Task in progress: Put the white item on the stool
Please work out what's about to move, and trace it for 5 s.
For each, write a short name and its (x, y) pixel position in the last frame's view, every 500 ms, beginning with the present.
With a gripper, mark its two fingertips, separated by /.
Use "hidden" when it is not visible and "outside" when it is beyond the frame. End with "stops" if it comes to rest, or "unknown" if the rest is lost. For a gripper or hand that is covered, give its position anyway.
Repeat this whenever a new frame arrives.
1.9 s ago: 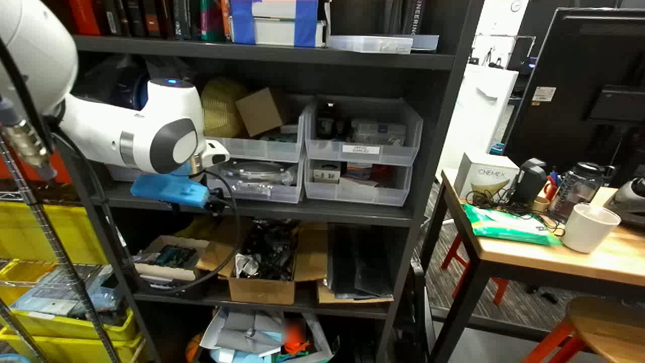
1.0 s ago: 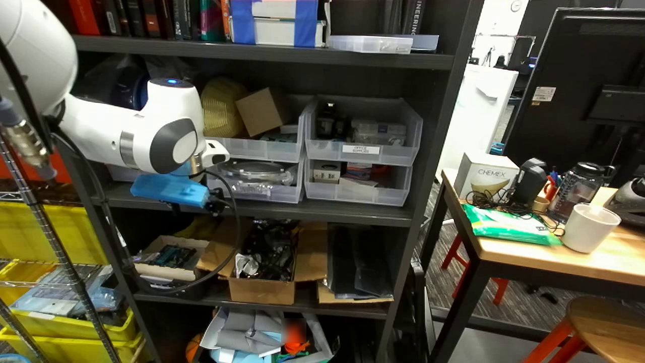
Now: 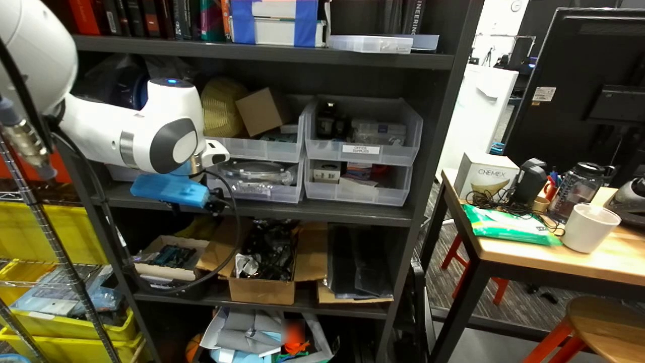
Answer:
gripper: (212, 221)/(179, 215) (212, 221)/(179, 215) (212, 221)/(179, 215) (212, 221)/(179, 215) (212, 221)/(179, 215) (214, 225)/(182, 219) (226, 250)/(196, 242) (243, 244)/(216, 236) (246, 252)/(219, 246) (247, 259)/(220, 254) (235, 270)/(207, 270)

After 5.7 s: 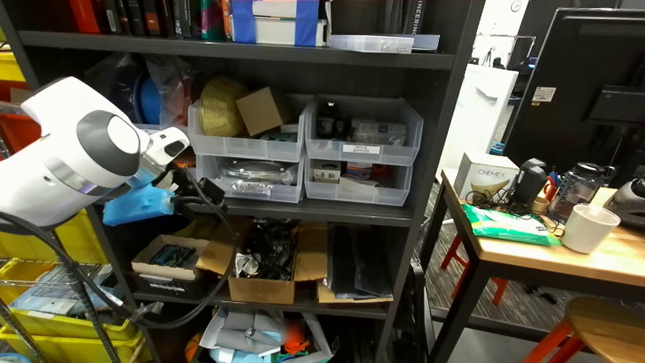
gripper: (226, 212)/(196, 218) (210, 178)/(176, 184) (203, 153)/(165, 156) (216, 138)/(178, 136) (215, 132)/(178, 127) (236, 146)/(202, 139) (239, 150)/(206, 142) (229, 148)/(195, 141) (208, 134)/(172, 132) (193, 120)/(155, 119) (211, 94)/(172, 88)

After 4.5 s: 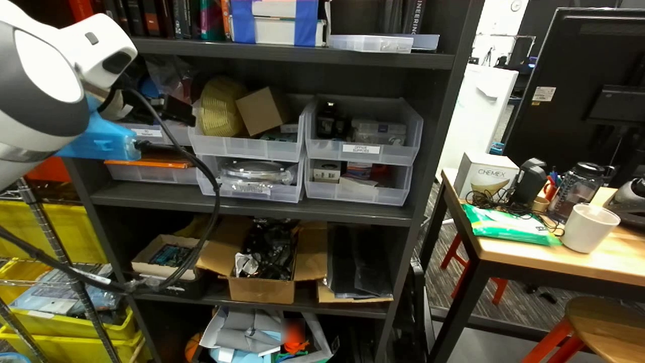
gripper: (194, 122)/(156, 121) (208, 96)/(169, 90) (242, 77)/(200, 61) (252, 87)/(212, 61) (251, 91)/(211, 65) (240, 78)/(205, 39) (249, 70)/(226, 17) (286, 62)/(278, 3) (317, 44)/outside (315, 59)/(318, 0) (315, 59)/(318, 1)

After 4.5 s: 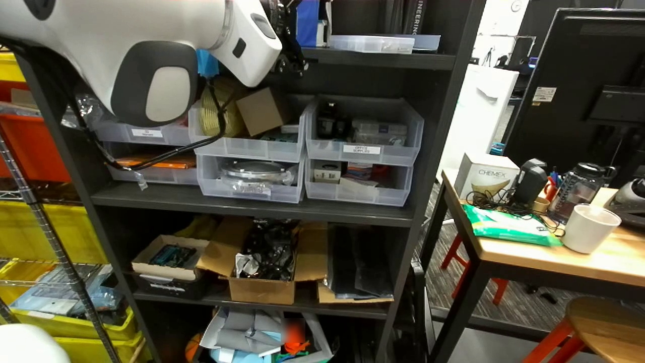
gripper: (315, 59)/(318, 0) (315, 59)/(318, 1) (315, 59)/(318, 1) (315, 59)/(318, 1) (318, 52)/outside (326, 55)/outside (363, 56)/outside (364, 61)/(377, 6) (358, 62)/(369, 15) (363, 49)/(367, 31) (364, 46)/(368, 29)

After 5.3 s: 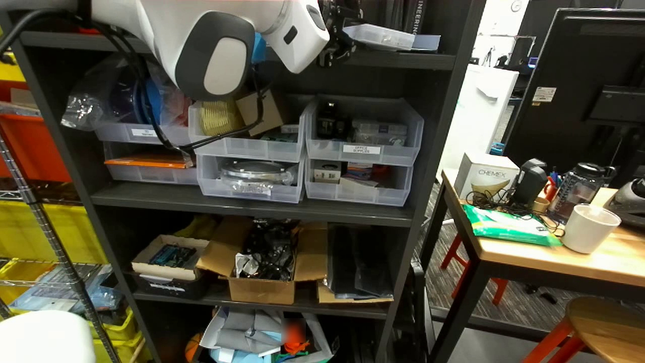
translucent white plastic case: (377, 37) (369, 38) (361, 39) (346, 41) (348, 47) (364, 57) (378, 75) (391, 93) (406, 119) (425, 196) (433, 251)
gripper: (362, 44)/(366, 28) (355, 46)/(358, 29) (347, 46)/(349, 28) (330, 47)/(332, 28) (332, 57)/(334, 38) (347, 72)/(352, 53) (349, 78)/(354, 60) (358, 95)/(364, 78) (384, 130)/(393, 116) (395, 184)/(405, 175) (403, 216)/(414, 209)

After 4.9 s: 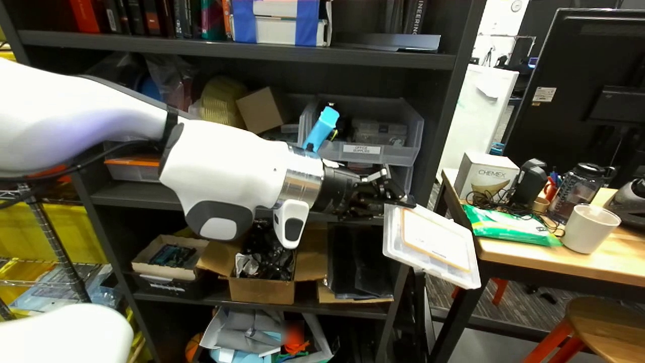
translucent white plastic case: (431, 245) (438, 269) (452, 284) (467, 299) (473, 303) (472, 314) (462, 337) (456, 350) hidden hidden hidden
gripper: (401, 211)/(413, 204) (411, 233)/(422, 226) (439, 255)/(452, 250) (447, 266)/(460, 263) (454, 270)/(467, 267) (456, 285)/(469, 283) (445, 310)/(457, 309) (440, 334)/(452, 334) (436, 356)/(448, 357) outside outside

